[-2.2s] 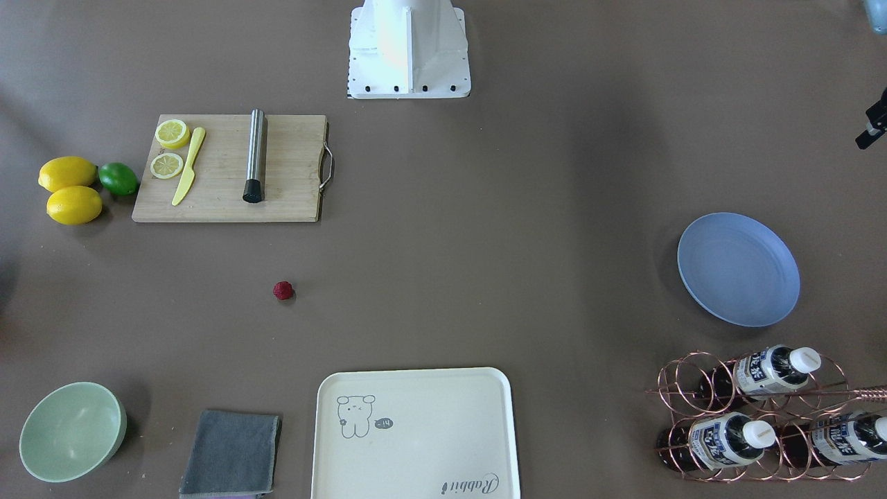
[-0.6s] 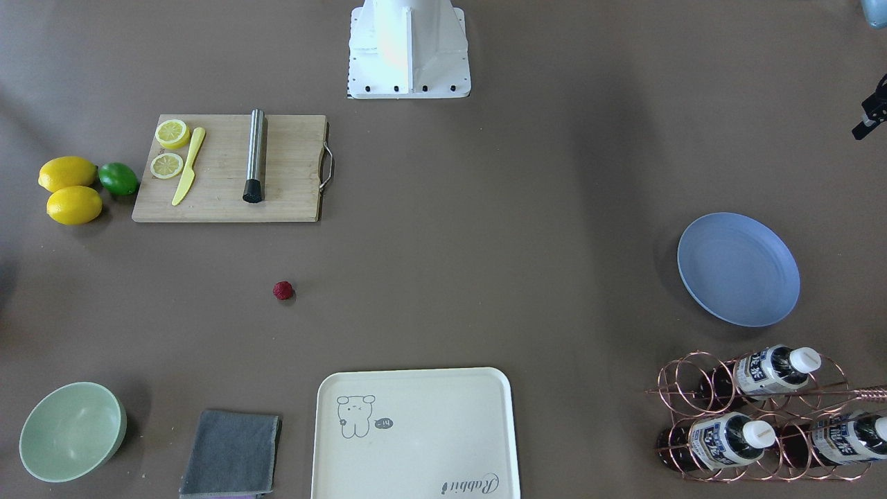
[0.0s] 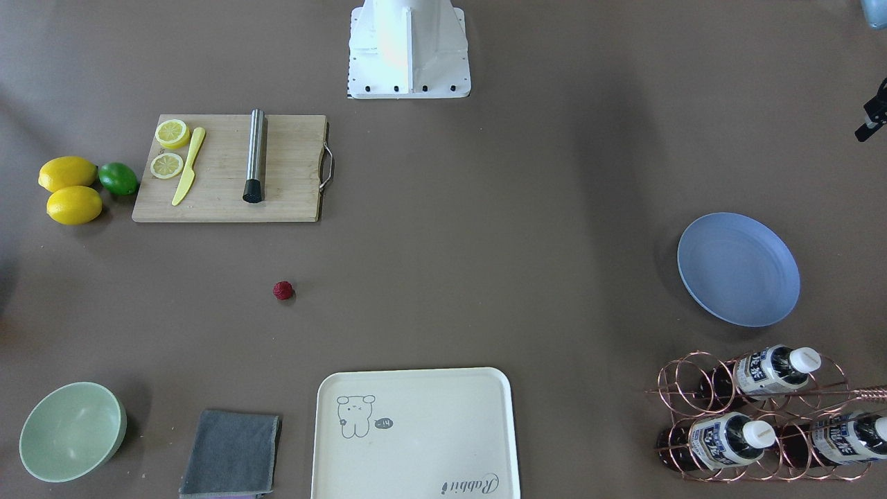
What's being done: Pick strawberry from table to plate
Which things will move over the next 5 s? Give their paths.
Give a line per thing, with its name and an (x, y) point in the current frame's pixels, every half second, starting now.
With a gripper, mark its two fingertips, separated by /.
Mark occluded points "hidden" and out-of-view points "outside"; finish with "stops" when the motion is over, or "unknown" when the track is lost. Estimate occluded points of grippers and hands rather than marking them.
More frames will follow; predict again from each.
robot's left gripper: outside/(861, 139) outside/(863, 140) outside/(861, 139) outside/(866, 132) outside/(866, 136) outside/(846, 164) (856, 223)/(808, 219) (833, 250)/(787, 246) (821, 258)/(777, 256) (813, 262)/(778, 261) (811, 263)/(779, 262)

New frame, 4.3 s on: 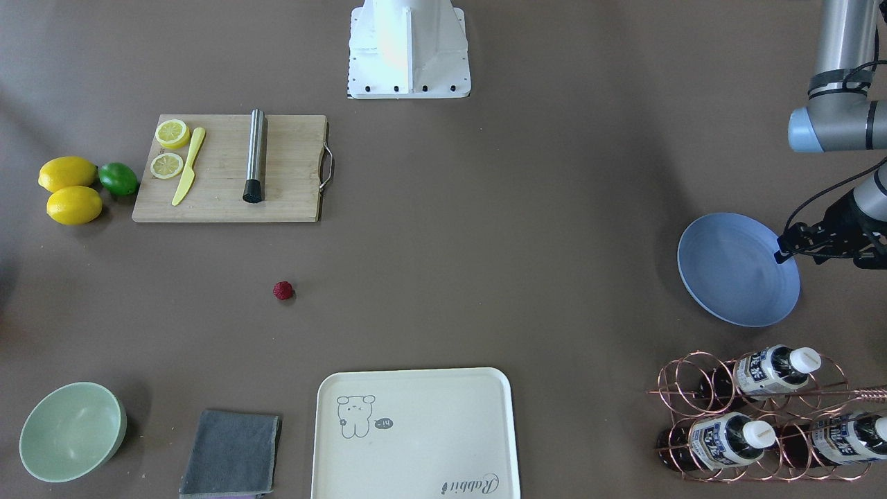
blue plate: (739, 269) (739, 269) (739, 269) (731, 270) (706, 259) (662, 228) (554, 215) (454, 212) (433, 214) (420, 216) (420, 217)
robot's left gripper: (816, 261)/(778, 259) (812, 262)/(778, 262) (807, 263)/(780, 263) (789, 267)/(786, 267) (775, 260)/(773, 260) (745, 234)/(743, 234) (606, 205)/(604, 205) (503, 209)/(501, 209) (486, 213)/(484, 212) (483, 208)/(476, 208) (495, 205)/(462, 204)
robot's right gripper: outside outside outside outside outside outside outside (80, 204)/(25, 210) (209, 224)/(160, 227) (261, 255)/(213, 257) (289, 279)/(242, 282)

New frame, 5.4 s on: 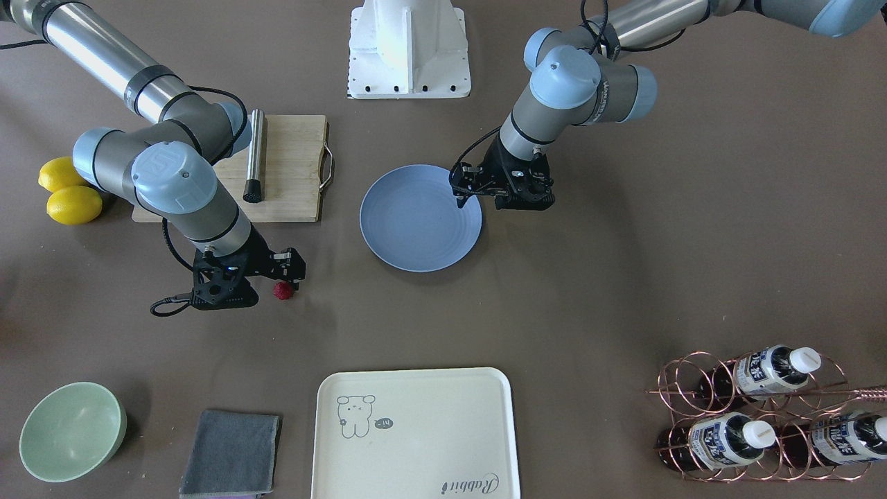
red strawberry: (284, 291) (312, 277) (340, 262) (368, 248) (411, 221) (420, 218) stops
robot's left gripper: (497, 205)/(462, 204) (501, 206)/(466, 205) (568, 213)/(532, 211) (695, 238)/(647, 230) (750, 239)/(697, 230) (755, 234)/(703, 226) (756, 233)/(704, 224) (803, 231)/(746, 224) outside/(834, 212) outside outside
robot's right gripper: (296, 288)/(253, 292) (289, 290)/(272, 292) (319, 284)/(302, 285) (393, 236)/(377, 237) (428, 214)/(412, 215) (429, 218)/(413, 218) (438, 219)/(395, 219) (325, 230)/(270, 231) (64, 238)/outside outside outside

